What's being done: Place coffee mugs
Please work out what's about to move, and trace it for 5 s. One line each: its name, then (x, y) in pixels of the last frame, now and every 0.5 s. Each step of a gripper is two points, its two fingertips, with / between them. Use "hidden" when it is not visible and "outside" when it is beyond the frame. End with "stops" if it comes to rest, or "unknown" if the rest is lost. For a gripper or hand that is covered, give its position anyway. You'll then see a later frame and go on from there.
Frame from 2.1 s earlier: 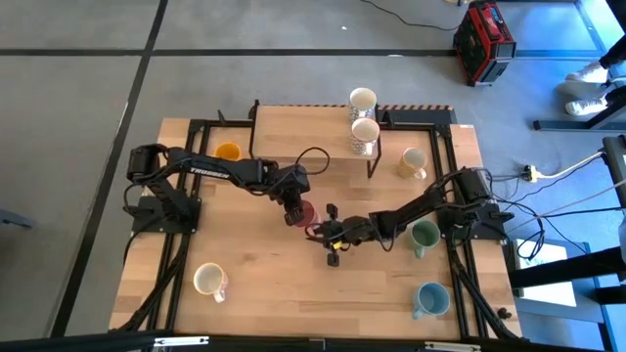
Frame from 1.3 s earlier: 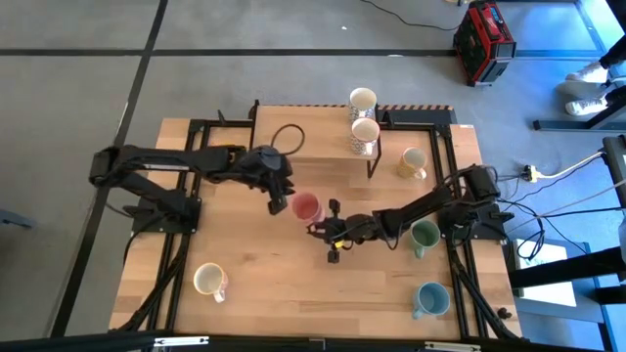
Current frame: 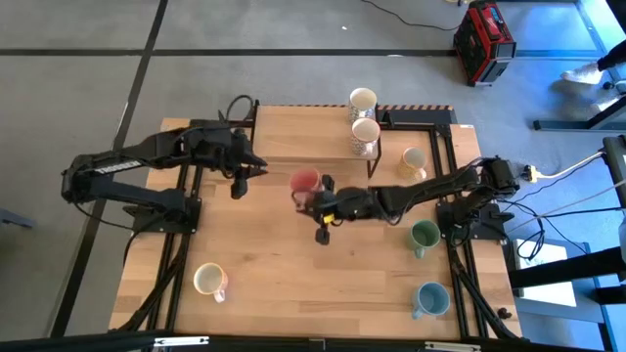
pink mug: (306, 185) (294, 210) (288, 217) stops
robot's left gripper: (267, 166)/(268, 172) (273, 183)/(273, 189) (272, 204)/(272, 210) (273, 207)/(273, 213) (273, 206)/(273, 212) (272, 203)/(272, 209) (259, 207)/(258, 213) (253, 209)/(251, 216) stops
robot's right gripper: (296, 211)/(296, 210) (288, 236)/(288, 235) (283, 242)/(283, 241) (283, 246)/(283, 241) (292, 247)/(293, 237) (312, 266)/(315, 256) (298, 268)/(305, 258) (296, 251)/(304, 244) (289, 248)/(302, 238) (287, 238)/(296, 231) (289, 235)/(293, 232)

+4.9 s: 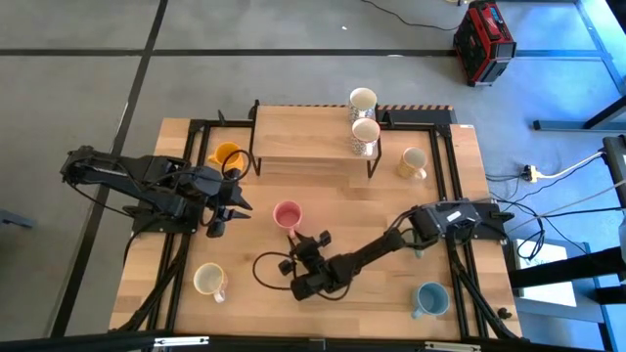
pink mug: (288, 216) (287, 216) (287, 208) (294, 167) (307, 129) (317, 114) (323, 109) (326, 109) (330, 108) stops
robot's left gripper: (252, 211)/(251, 217) (252, 210)/(251, 217) (248, 205)/(246, 211) (244, 190)/(243, 197) (245, 183)/(244, 190) (246, 173)/(246, 180) stops
robot's right gripper: (289, 235)/(293, 232) (291, 234)/(292, 233) (290, 226)/(292, 225) (294, 185)/(296, 184) (306, 147)/(307, 146) (314, 131)/(316, 131) (319, 126)/(320, 126) (322, 128)/(323, 128) (326, 126)/(327, 126) (322, 127)/(329, 127) (319, 128)/(327, 127)

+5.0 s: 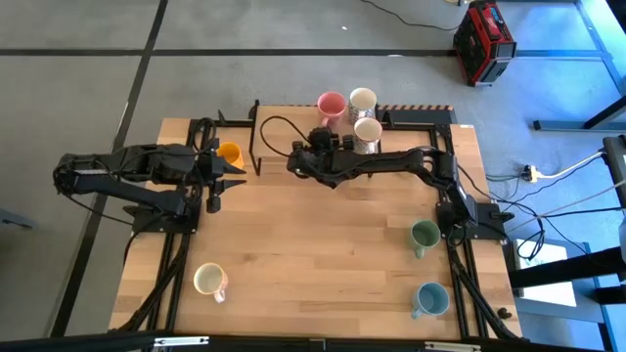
robot's left gripper: (246, 174)/(246, 180) (246, 173)/(246, 180) (246, 173)/(246, 180) (246, 173)/(246, 181) (256, 181)/(256, 192) (285, 180)/(287, 190) (305, 134)/(308, 144) (309, 111)/(313, 120) (315, 112)/(319, 120) (321, 113)/(324, 121) (317, 119)/(320, 127)
robot's right gripper: (319, 128)/(327, 127) (318, 128)/(326, 126) (316, 135)/(324, 133) (304, 162)/(311, 157) (339, 203)/(346, 197) (372, 214)/(378, 209) (374, 195)/(380, 189) (379, 180)/(385, 174) stops

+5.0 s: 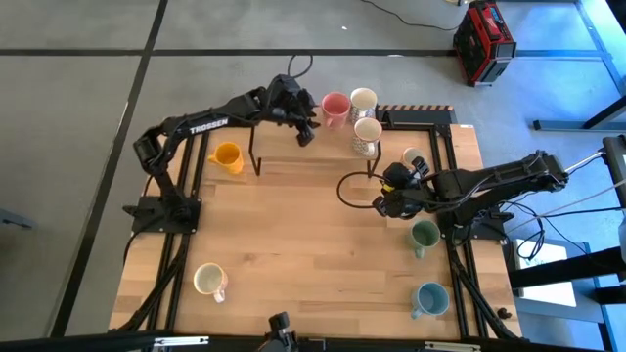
robot's left gripper: (317, 119)/(320, 127) (325, 128)/(327, 137) (331, 129)/(333, 138) (330, 129)/(332, 138) (336, 139)/(337, 148) (336, 134)/(338, 143) (335, 130)/(337, 139) (325, 136)/(327, 147) (282, 144)/(284, 155) (262, 164)/(264, 174) (264, 162)/(266, 173)
robot's right gripper: (380, 180)/(386, 175) (380, 180)/(386, 175) (380, 180)/(386, 174) (380, 180)/(386, 175) (380, 181)/(386, 175) (380, 181)/(386, 175) (380, 181)/(386, 175) (377, 183)/(383, 177) (368, 184)/(373, 178) (365, 179)/(378, 169) (405, 167)/(419, 158)

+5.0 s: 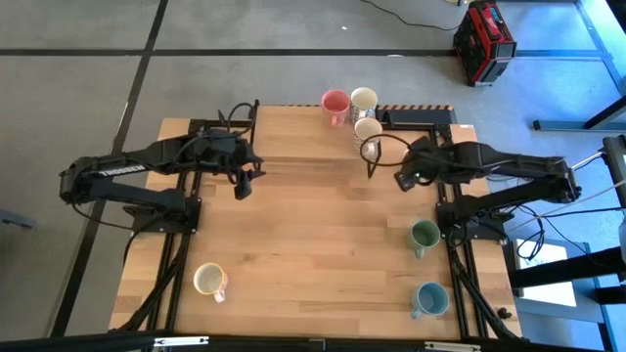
robot's right gripper: (405, 167)/(419, 158) (417, 165)/(430, 154) (420, 177)/(434, 169) (412, 173)/(423, 162) (405, 174)/(411, 160) (404, 173)/(411, 159) (404, 172)/(410, 159) (405, 171)/(408, 163) (405, 169)/(407, 165) (405, 168)/(405, 168) (411, 164)/(411, 164)

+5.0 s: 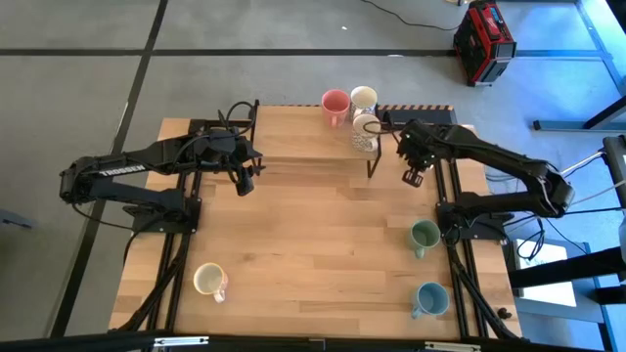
robot's left gripper: (263, 156)/(266, 167) (263, 156)/(266, 167) (260, 156)/(264, 166) (260, 166)/(263, 176) (259, 186)/(259, 197) (259, 192)/(259, 202) stops
robot's right gripper: (411, 164)/(411, 164) (414, 169)/(414, 169) (392, 200)/(392, 200) (360, 220)/(360, 219) (331, 225)/(331, 225) (329, 228)/(330, 227) (327, 229)/(329, 227) (324, 227)/(330, 217) (335, 242)/(342, 231) (335, 238)/(343, 227) (355, 237)/(364, 228)

